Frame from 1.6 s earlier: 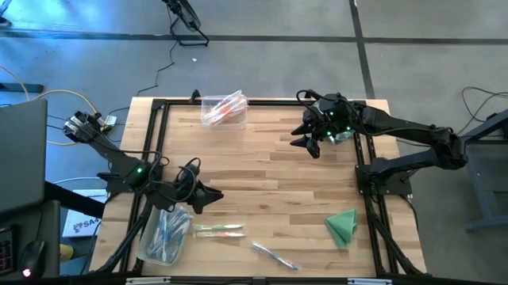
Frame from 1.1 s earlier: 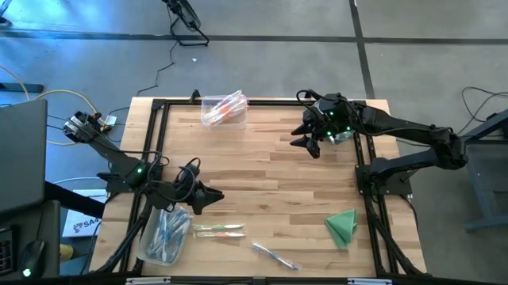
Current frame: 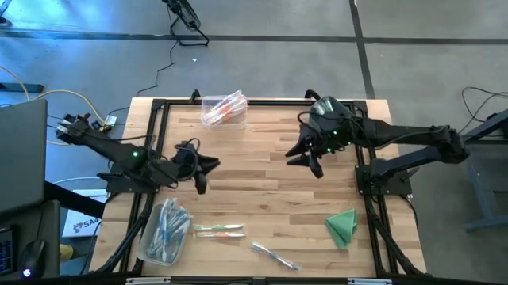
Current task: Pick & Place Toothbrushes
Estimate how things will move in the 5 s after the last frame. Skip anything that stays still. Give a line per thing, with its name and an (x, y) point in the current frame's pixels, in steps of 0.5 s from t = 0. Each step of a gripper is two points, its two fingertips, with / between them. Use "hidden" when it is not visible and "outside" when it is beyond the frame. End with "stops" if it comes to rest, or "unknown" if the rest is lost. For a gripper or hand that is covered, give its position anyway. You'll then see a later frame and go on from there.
robot's left gripper: (220, 160)/(221, 162) (214, 152)/(214, 152) (216, 148)/(216, 148) (223, 147)/(223, 147) (223, 149)/(223, 149) (223, 149)/(223, 149) (216, 156)/(216, 156) stops
robot's right gripper: (287, 163)/(286, 156) (287, 162)/(287, 160) (291, 153)/(291, 153) (289, 158)/(289, 157) (289, 155)/(289, 154) (288, 153)/(288, 152) (283, 176)/(283, 176) (282, 213)/(282, 213) (293, 253)/(293, 253) (293, 256)/(293, 256) (278, 259)/(278, 259)

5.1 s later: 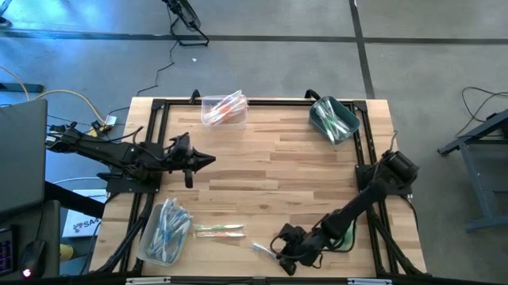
blue wrapped toothbrush: (276, 256) (276, 257) (276, 257) (276, 254) (274, 233) (270, 210) (270, 200) stops
robot's right gripper: (277, 258)/(277, 258) (275, 259)/(275, 259) (275, 261)/(275, 261) (276, 256)/(276, 256) (271, 236)/(271, 235) (267, 212)/(267, 212) (267, 196)/(267, 196) (268, 202)/(268, 202) (269, 206)/(271, 201) stops

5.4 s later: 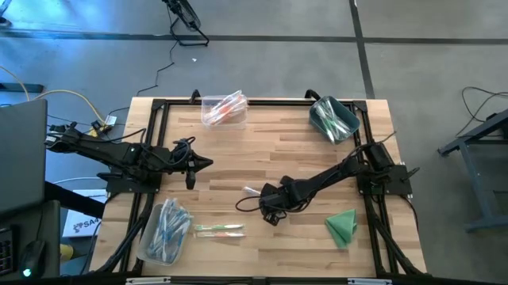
blue wrapped toothbrush: (268, 197) (263, 179) (259, 161) (253, 153) (242, 130) (238, 118) stops
robot's left gripper: (213, 161)/(213, 161) (213, 161)/(213, 161) (215, 146)/(215, 146) (219, 141)/(219, 141) (219, 123)/(219, 123) (228, 112)/(228, 113) (228, 111)/(228, 116) (230, 112)/(230, 117) (238, 109)/(239, 115) stops
robot's right gripper: (272, 203)/(273, 201) (272, 198)/(272, 198) (270, 166)/(270, 165) (261, 159)/(261, 159) (250, 135)/(250, 134) (246, 129)/(246, 128) (244, 122)/(244, 122) stops

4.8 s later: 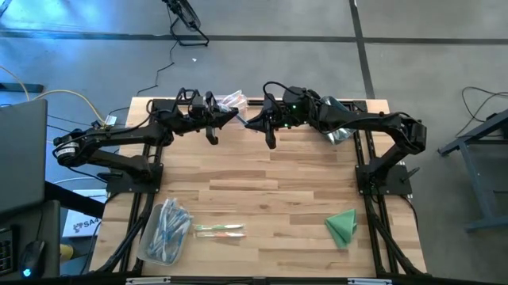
blue wrapped toothbrush: (239, 117) (239, 118) (235, 127) (221, 149) (200, 174) (179, 199) (169, 215) (167, 225) (165, 232) stops
robot's left gripper: (239, 111)/(239, 112) (239, 112)/(239, 112) (237, 115)/(237, 115) (224, 134)/(224, 134) (207, 171)/(207, 171) (175, 183)/(175, 183) (176, 211)/(177, 211) (171, 219)/(173, 219) (166, 218)/(172, 219) (163, 215)/(171, 218) (167, 210)/(173, 212)
robot's right gripper: (246, 124)/(246, 123) (246, 129)/(247, 121) (280, 118)/(282, 105) (291, 99)/(298, 89) (283, 105)/(290, 97) (281, 105)/(288, 96) (279, 101)/(286, 93) stops

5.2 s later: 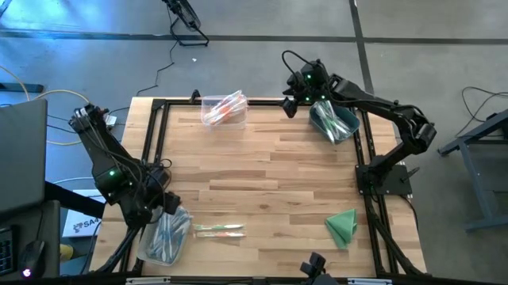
robot's left gripper: (175, 201)/(181, 203) (188, 183)/(193, 187) (199, 159)/(205, 164) (212, 145)/(217, 151) (212, 141)/(217, 147) stops
robot's right gripper: (276, 103)/(283, 94) (276, 103)/(282, 94) (274, 100)/(281, 92) (274, 100)/(281, 92) (274, 105)/(280, 96) (273, 108)/(278, 99) (273, 108)/(278, 99) (280, 108)/(284, 97) (282, 108)/(287, 96) (288, 111)/(292, 99) (286, 118)/(291, 106)

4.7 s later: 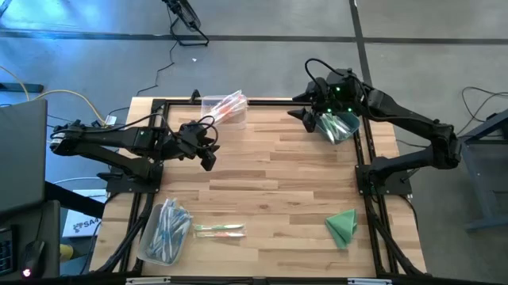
green wrapped toothbrush: (219, 227) (219, 227) (219, 227) (219, 227) (219, 227) (219, 227) (219, 227) (218, 227) (218, 226) (221, 218) (227, 207)
robot's left gripper: (215, 140)/(219, 146) (215, 140)/(219, 146) (216, 141)/(221, 147) (219, 167)/(222, 174) (213, 192)/(216, 199) (208, 215)/(211, 222) (214, 222)/(217, 229) (216, 224)/(220, 231) (217, 222)/(220, 229) (220, 219)/(222, 223) (228, 198)/(228, 199)
robot's right gripper: (288, 112)/(293, 100) (282, 122)/(287, 111) (280, 122)/(285, 111) (282, 120)/(287, 108) (285, 120)/(290, 108) (285, 119)/(291, 107) (286, 120)/(291, 108) (287, 122)/(292, 110) (287, 122)/(293, 111) (287, 123)/(293, 112) (293, 130)/(298, 118)

